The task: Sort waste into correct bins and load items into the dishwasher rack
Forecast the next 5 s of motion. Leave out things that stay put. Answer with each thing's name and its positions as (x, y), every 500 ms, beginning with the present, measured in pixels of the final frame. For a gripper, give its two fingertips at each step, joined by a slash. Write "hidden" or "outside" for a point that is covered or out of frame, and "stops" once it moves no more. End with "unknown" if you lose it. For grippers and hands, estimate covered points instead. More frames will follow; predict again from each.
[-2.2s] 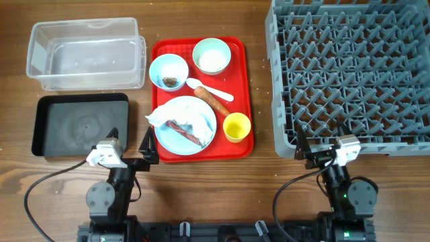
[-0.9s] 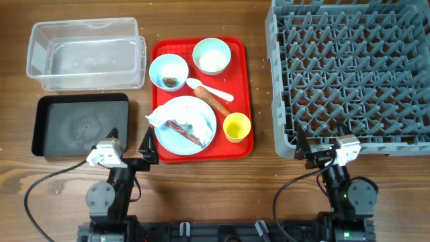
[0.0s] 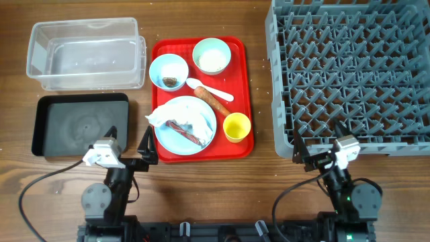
crumpled white napkin: (180, 120) (180, 120) (182, 121) (187, 124) (191, 121) (179, 100) (114, 36) (93, 53) (90, 55) stops
red wrapper: (183, 132) (183, 132) (184, 132) (185, 133) (189, 130) (178, 110) (116, 47) (113, 50) hidden hidden (116, 58)
robot's left gripper: (116, 127)/(149, 127) (102, 105)/(139, 100) (152, 96)/(187, 96) (176, 122)/(205, 112) (182, 123)/(189, 120) (184, 87)/(184, 87) (81, 14)/(81, 14) (82, 45)/(102, 23) (116, 66)/(147, 56) (175, 105)/(207, 107) (194, 106)/(224, 110)
robot's right gripper: (295, 129)/(331, 118) (309, 120)/(351, 107) (305, 100)/(343, 94) (288, 112)/(319, 110) (288, 112)/(318, 111) (288, 111)/(318, 110) (289, 108)/(318, 107) stops

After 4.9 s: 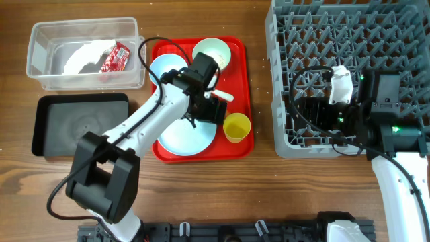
light blue bowl: (169, 72) (169, 72) hidden hidden hidden hidden (97, 118) (97, 105) hidden hidden hidden
robot's left gripper: (193, 114)/(222, 119) (179, 67)/(209, 73) (181, 72)/(195, 75) (187, 75)/(188, 75) (183, 72)/(184, 72) (158, 100)/(158, 100) (102, 104)/(102, 104) (90, 86)/(90, 85) (94, 84)/(94, 84) (191, 49)/(191, 49) (184, 62)/(184, 62)

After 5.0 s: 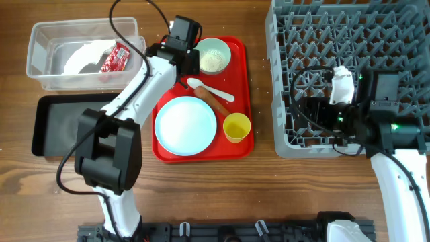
pale green bowl: (212, 56) (212, 56) (212, 56) hidden hidden hidden hidden (125, 83) (110, 99) (89, 119) (82, 108)
white rice: (212, 61) (212, 61) (212, 61) hidden hidden hidden hidden (122, 88) (106, 104) (84, 123) (76, 119)
robot's left gripper: (184, 62)/(184, 62) (175, 65)/(191, 65) (200, 23)/(227, 34) (224, 55)/(238, 65) (227, 62)/(234, 67) (230, 66)/(230, 66) (229, 62)/(229, 62) (196, 61)/(196, 61) (108, 89)/(108, 88) (99, 101)/(99, 101) (80, 89)/(80, 89)

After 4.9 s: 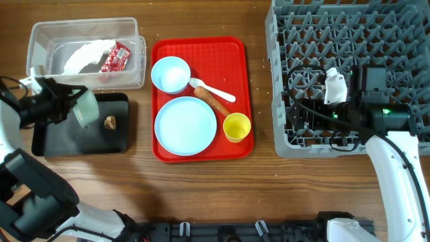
pale green bowl: (85, 108) (70, 108) (74, 102) (71, 100) (75, 93) (159, 32) (208, 52) (208, 62) stops
white rice: (80, 116) (61, 133) (70, 131) (75, 130) stops
robot's left gripper: (85, 88)/(85, 88) (65, 91)/(65, 91) (66, 86)/(66, 86) (57, 85)/(57, 85) (63, 78)/(63, 78) (178, 25)/(178, 25) (228, 59)/(228, 60) (218, 64)/(233, 68) (207, 85)/(226, 90) (214, 101)/(229, 102) (214, 111)/(230, 115)

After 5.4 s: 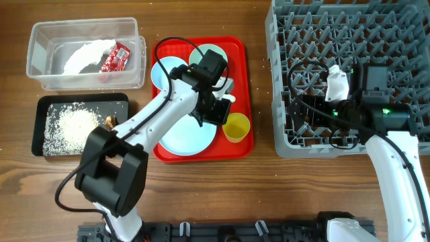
yellow cup: (236, 127) (233, 93) (233, 78) (240, 75) (250, 72) (286, 96) (331, 132) (331, 133) (327, 128) (323, 133) (322, 134)
robot's left gripper: (218, 120)/(226, 122) (223, 114)/(223, 114) (227, 77)/(227, 77) (228, 77)/(228, 77) (229, 77)/(228, 75) (224, 79)/(229, 76) (199, 87)/(213, 84) (196, 87)/(212, 84) (196, 87)/(212, 84) (195, 89)/(211, 86) (182, 103)/(200, 100)
robot's right gripper: (289, 109)/(319, 111) (286, 102)/(315, 107) (252, 82)/(267, 69) (233, 81)/(243, 68) (233, 81)/(242, 72) (295, 90)/(309, 92) (331, 125)/(352, 138) (330, 117)/(350, 128) (328, 108)/(348, 119) (320, 108)/(345, 120) (268, 98)/(293, 101)

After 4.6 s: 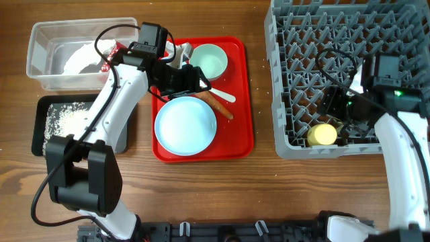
pale green bowl: (208, 62) (208, 62) (208, 62) (209, 63) (209, 64) (215, 66) (245, 38) hidden (332, 37) (346, 27) (337, 30)
robot's left gripper: (194, 90)/(211, 87) (176, 101)/(193, 97) (160, 96)/(176, 88) (159, 90)/(177, 83) (158, 91)/(177, 83) (153, 90)/(178, 80) (123, 86)/(149, 71) (107, 86)/(133, 68) stops
robot's right gripper: (319, 106)/(343, 117) (252, 99)/(274, 101) (209, 104)/(225, 106) (220, 58)/(236, 63) (220, 63)/(230, 67) (229, 71)/(230, 71) (314, 37)/(315, 38) (331, 30)/(331, 30) (338, 21)/(338, 20) (350, 8)/(350, 7) (338, 14)/(339, 14)

